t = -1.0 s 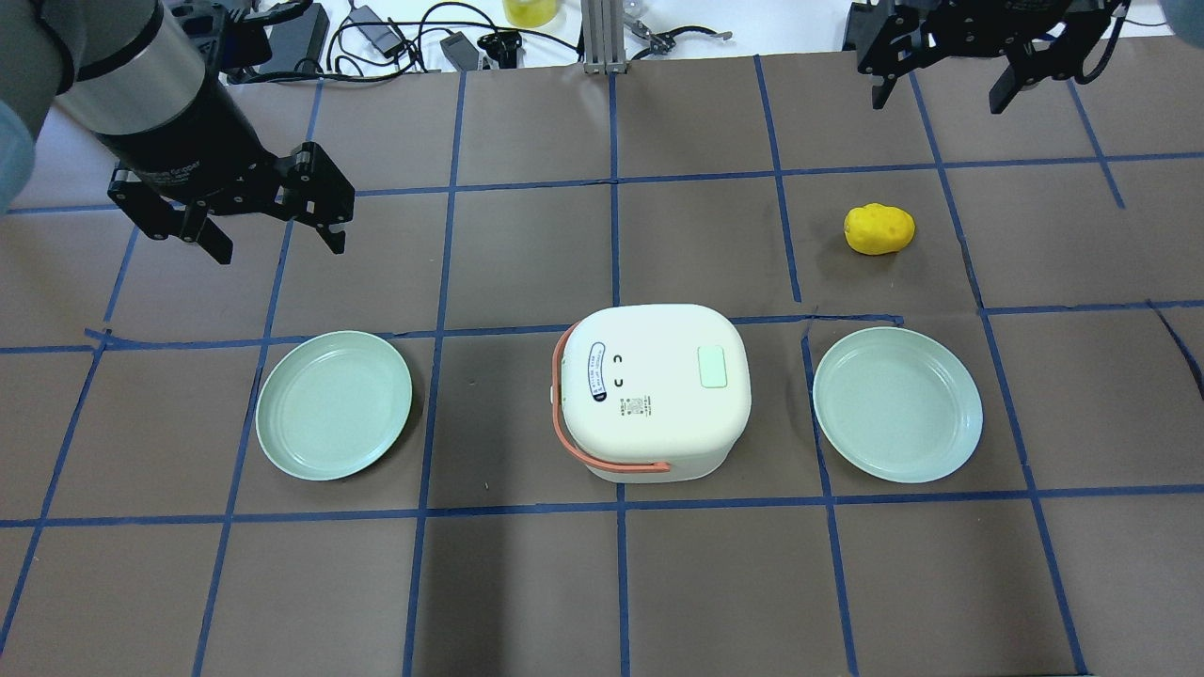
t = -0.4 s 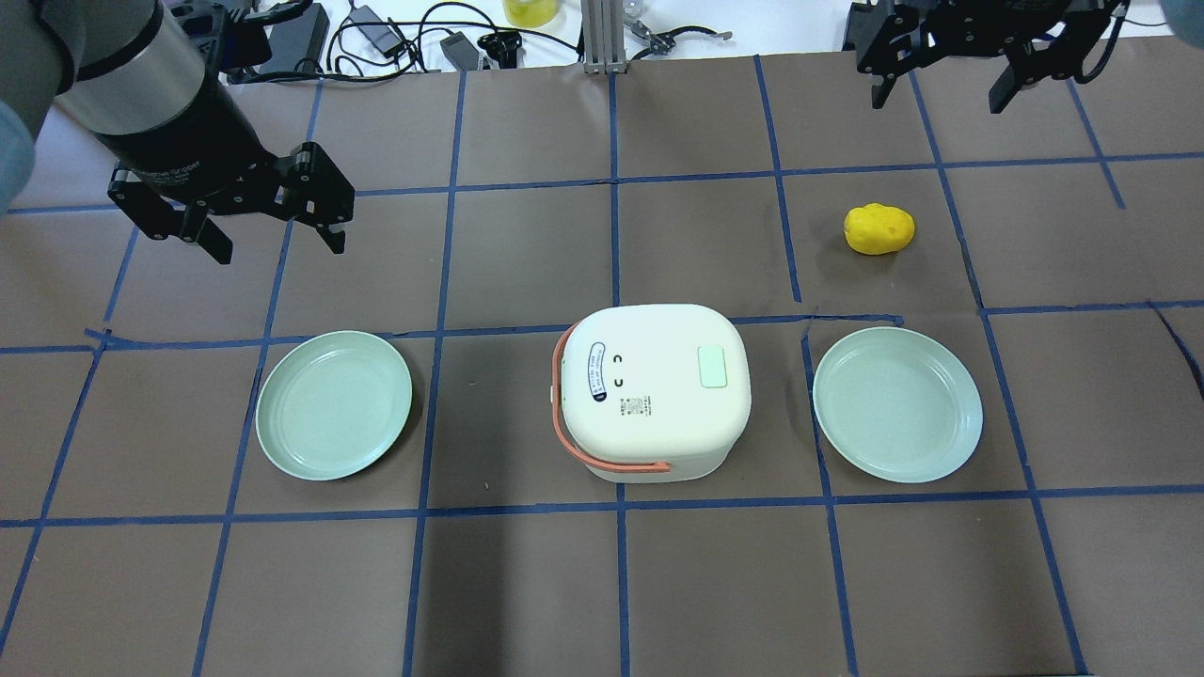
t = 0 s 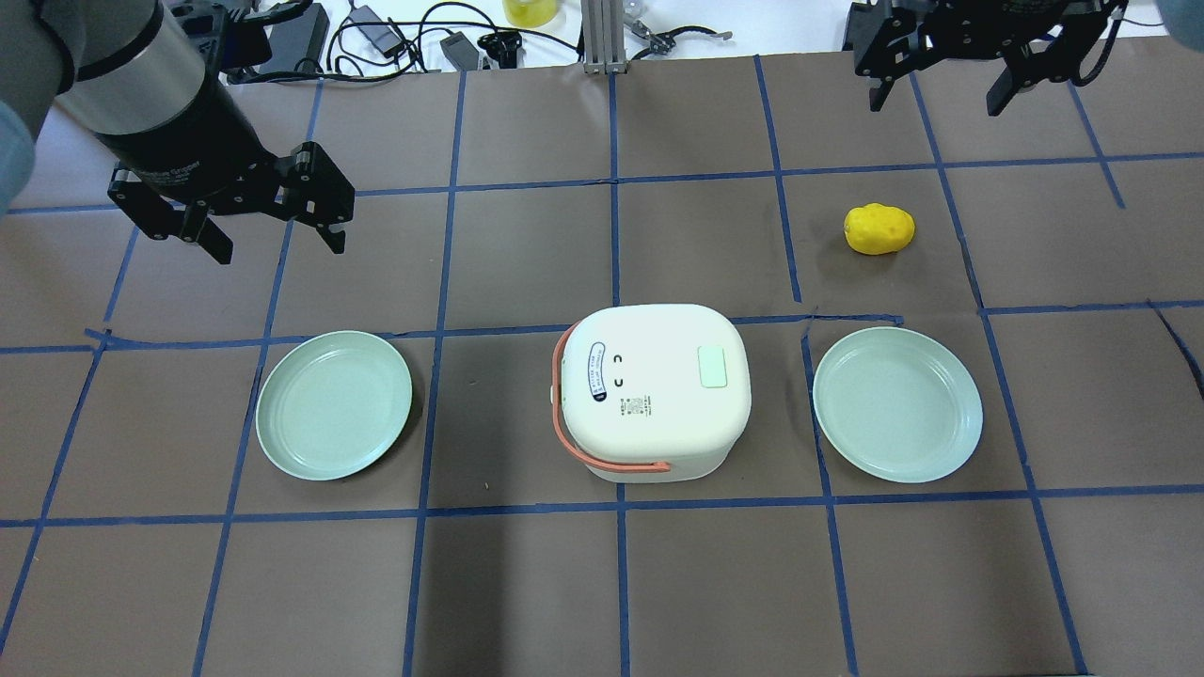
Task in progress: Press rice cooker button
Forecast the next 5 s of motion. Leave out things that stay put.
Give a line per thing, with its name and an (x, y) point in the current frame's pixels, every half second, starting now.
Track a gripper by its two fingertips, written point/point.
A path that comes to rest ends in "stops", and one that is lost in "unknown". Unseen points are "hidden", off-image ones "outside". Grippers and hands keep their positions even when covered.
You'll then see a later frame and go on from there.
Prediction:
white rice cooker lid: (655, 380) (655, 380) (655, 380) (655, 380) (655, 380) (655, 380) (655, 380) (657, 381) (658, 382) (644, 364) (601, 346)
robot's right gripper: (878, 103)/(987, 108) (875, 107)/(983, 111) (837, 177)/(874, 178) (769, 289)/(769, 289) (717, 345)/(717, 345) (710, 351)/(710, 351) (713, 352)/(713, 352) (712, 356)/(712, 356) (710, 360)/(716, 360) (712, 297)/(783, 287) (795, 179)/(897, 173)

